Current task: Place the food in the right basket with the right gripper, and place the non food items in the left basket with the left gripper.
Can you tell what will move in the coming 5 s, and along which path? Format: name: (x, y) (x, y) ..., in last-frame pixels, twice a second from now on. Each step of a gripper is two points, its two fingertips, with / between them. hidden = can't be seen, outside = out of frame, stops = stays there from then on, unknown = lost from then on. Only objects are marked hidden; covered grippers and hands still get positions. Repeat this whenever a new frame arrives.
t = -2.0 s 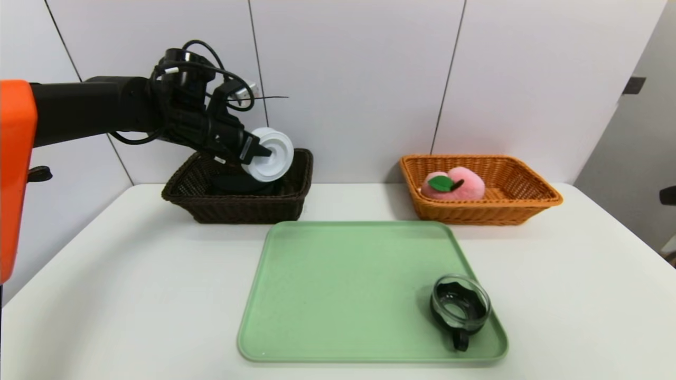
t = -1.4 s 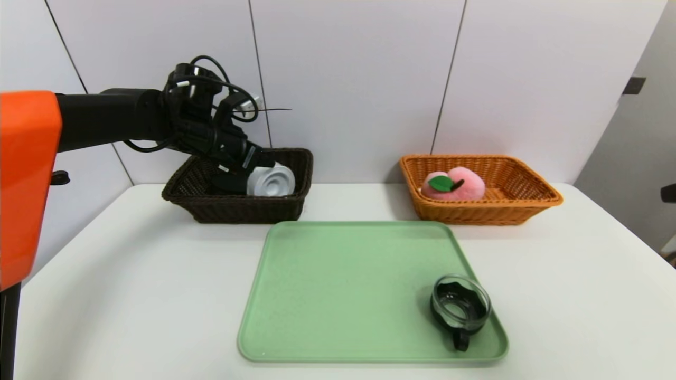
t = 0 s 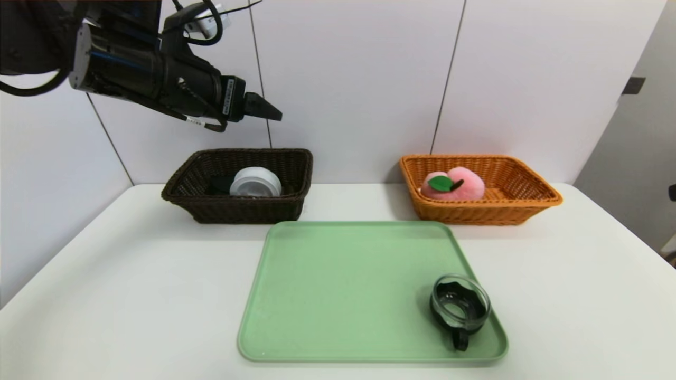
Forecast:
robot's left gripper: (236, 111)/(278, 115) (216, 135)/(262, 144) (189, 179)/(232, 204) (174, 181)/(214, 214) (174, 180)/(213, 212) (175, 180)/(214, 212) (175, 180)/(215, 212) (175, 181)/(215, 212) (176, 179)/(215, 210) (180, 177)/(220, 208) (183, 182)/(223, 213)
robot's right gripper: (674, 196)/outside (626, 204)/(666, 208) (568, 225)/(612, 221) (515, 260)/(562, 247) (492, 276)/(528, 245) (469, 276)/(501, 243) (465, 287)/(495, 254) (459, 298)/(488, 265) (455, 298)/(484, 265) (458, 298)/(487, 265) (453, 303)/(482, 270)

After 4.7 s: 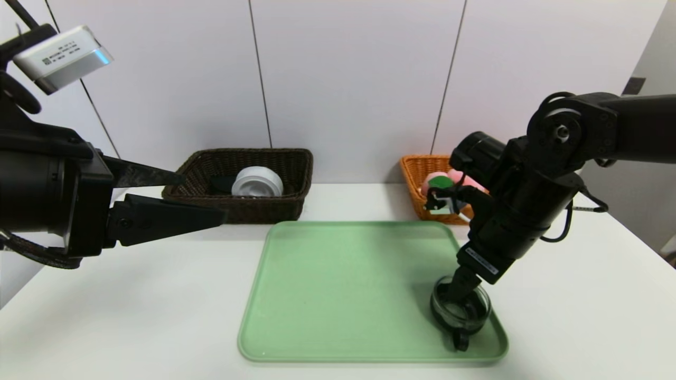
white round plastic device: (256, 186) (256, 186) (256, 186) (256, 186) (256, 186) (256, 186) (256, 186) (256, 186) (256, 186) (252, 186) (237, 187)
glass cup with black handle: (459, 308) (459, 308) (459, 308) (454, 295) (448, 279) (432, 258) (377, 218) (322, 177) (280, 153) (275, 169) (275, 177)
robot's left gripper: (181, 180)/(222, 211) (183, 183)/(223, 214) (183, 183)/(223, 214) (183, 183)/(223, 214) (182, 182)/(222, 213) (182, 181)/(222, 212) (182, 183)/(222, 213) (177, 180)/(217, 212) (171, 180)/(211, 212) (166, 182)/(206, 215) (165, 181)/(206, 215)
robot's right gripper: (455, 300)/(484, 267) (454, 303)/(483, 270) (457, 301)/(479, 274) (465, 292)/(467, 291) (463, 285)/(464, 284) (449, 235)/(450, 234) (381, 180)/(382, 180) (336, 141)/(338, 140) (297, 148)/(298, 147) (296, 162)/(297, 161) (287, 168)/(310, 157)

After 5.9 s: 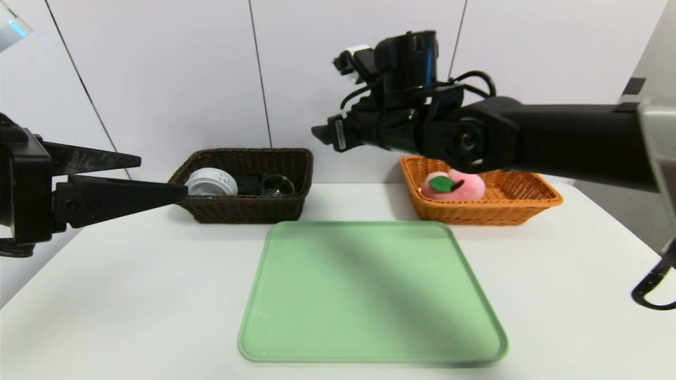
robot's left gripper: (133, 161)/(176, 185) (96, 157)/(141, 175) (28, 191)/(82, 211) outside outside outside outside outside outside outside outside
robot's right gripper: (323, 126)/(365, 111) (411, 114)/(467, 106) (580, 171)/(650, 160) outside outside outside outside outside outside outside outside

